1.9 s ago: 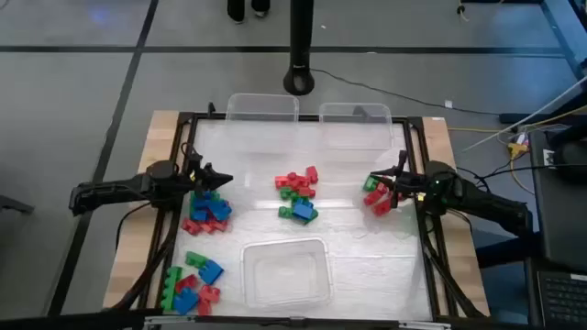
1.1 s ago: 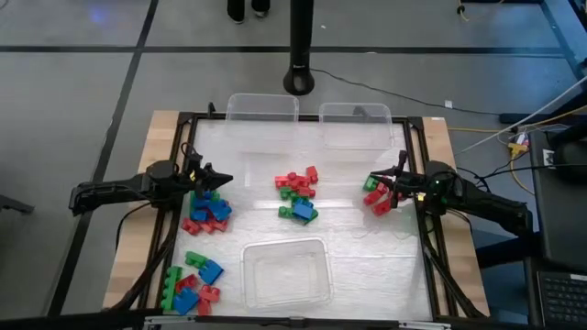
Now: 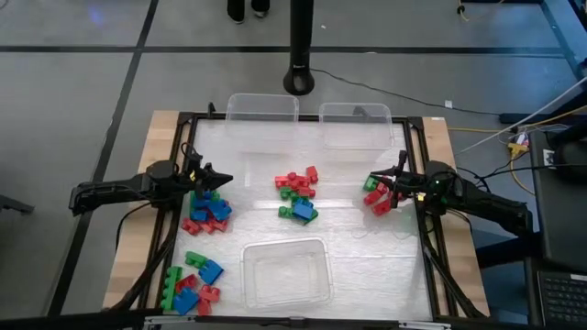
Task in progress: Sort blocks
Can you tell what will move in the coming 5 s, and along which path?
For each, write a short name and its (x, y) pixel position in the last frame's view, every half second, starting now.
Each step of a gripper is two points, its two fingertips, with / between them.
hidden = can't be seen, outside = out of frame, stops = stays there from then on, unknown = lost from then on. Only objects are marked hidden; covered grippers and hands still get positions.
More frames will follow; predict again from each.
robot's left gripper: (233, 179)/(233, 179) (233, 179)/(233, 179) (232, 171)/(232, 171) (225, 161)/(225, 161) (250, 154)/(250, 154) (273, 147)/(274, 150) (252, 142)/(256, 161) (227, 187)/(234, 202) (223, 206)/(224, 224) (216, 208)/(217, 225) (215, 205)/(216, 220)
robot's right gripper: (370, 176)/(371, 174) (370, 176)/(371, 174) (372, 168)/(372, 167) stops

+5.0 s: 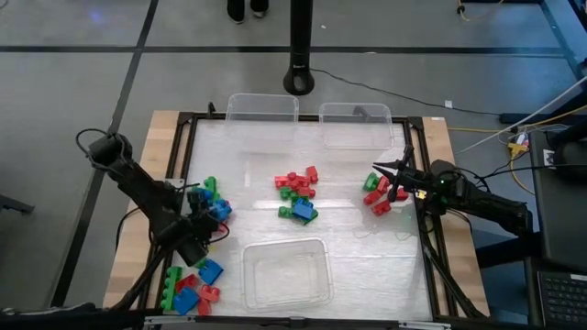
blue sloped block: (220, 210) (222, 209) (223, 207) (226, 207) (237, 173) (249, 127) (252, 105) (254, 112) (261, 130) stops
small red block: (218, 224) (218, 224) hidden hidden (215, 240) stops
robot's left gripper: (215, 205)/(216, 220) (220, 201)/(221, 216) (225, 202)/(226, 209) (228, 203)/(228, 204) (241, 174)/(241, 175) (251, 114)/(252, 115) (250, 103)/(252, 105) (245, 105)/(252, 112) (239, 114)/(247, 123) (219, 166)/(227, 174) (210, 186)/(222, 194)

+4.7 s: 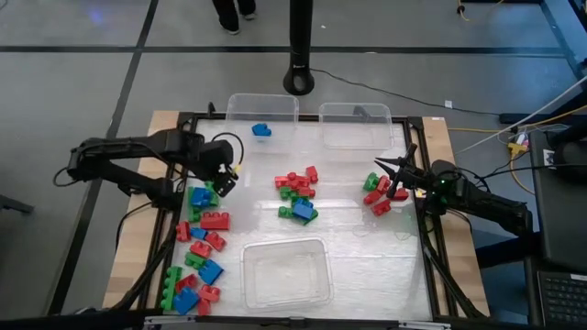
small green block: (211, 200) hidden hidden hidden (213, 207) hidden hidden hidden hidden (224, 206) (230, 208)
robot's left gripper: (219, 176)/(227, 185) (203, 189)/(217, 197) (193, 192)/(206, 202) (194, 191)/(208, 200) (197, 193)/(210, 200) (204, 194)/(214, 202) (203, 200)/(212, 211) (198, 196)/(207, 209) (196, 198)/(204, 209) (202, 196)/(210, 207) (208, 192)/(218, 200)

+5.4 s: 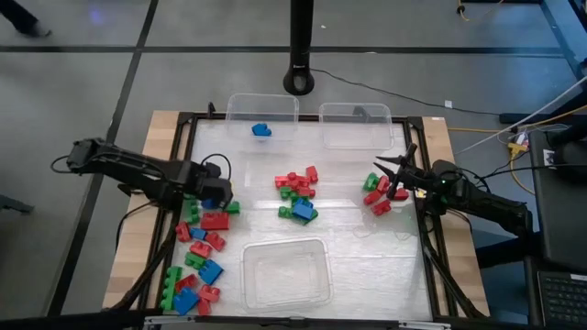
blue square block: (210, 200) (210, 200) (211, 200) (211, 200) (212, 201) (212, 201) (212, 200) (215, 199) (219, 197) (228, 168) (238, 132)
robot's left gripper: (208, 191)/(219, 197) (209, 195)/(220, 200) (210, 194)/(221, 200) (217, 184)/(227, 191) (202, 186)/(220, 197) (203, 190)/(222, 201) (204, 196)/(224, 204) (208, 198)/(222, 204) (214, 194)/(226, 201) (239, 149)/(250, 157) (244, 108)/(257, 116)

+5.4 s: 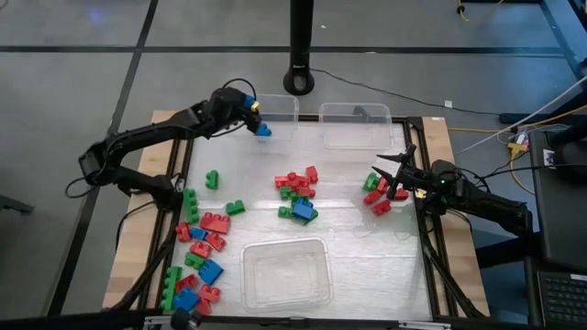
blue square block: (246, 104) (260, 116) (273, 128) stops
small blue sloped block: (198, 234) (198, 234) (198, 234) (198, 234) hidden hidden hidden hidden hidden hidden (215, 216)
robot's left gripper: (244, 102)/(258, 111) (246, 110)/(261, 122) (232, 159)/(243, 174) (211, 199)/(220, 216) (206, 214)/(212, 232) (200, 221)/(203, 240) (198, 224)/(200, 241) (200, 225)/(203, 242) (200, 225)/(203, 241) (199, 232)/(201, 239) (215, 210)/(219, 217)

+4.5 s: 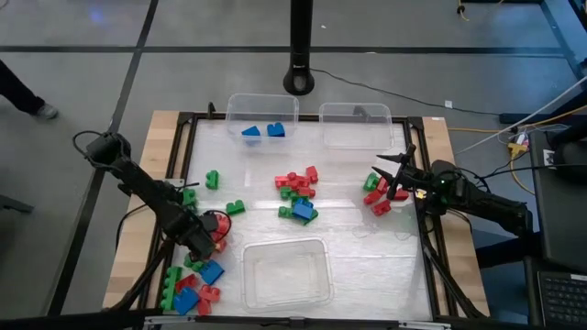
small blue sloped block: hidden (215, 216) (228, 184) (242, 152) (256, 119) (263, 145) stops
robot's left gripper: (199, 232)/(201, 239) (215, 210)/(219, 217) (244, 159)/(248, 166) (244, 118)/(251, 124) (244, 112)/(253, 120) (243, 116)/(255, 128) (235, 158)/(245, 173) (221, 207)/(230, 220) (213, 254)/(223, 267) (214, 272)/(225, 285) (213, 268)/(225, 280)

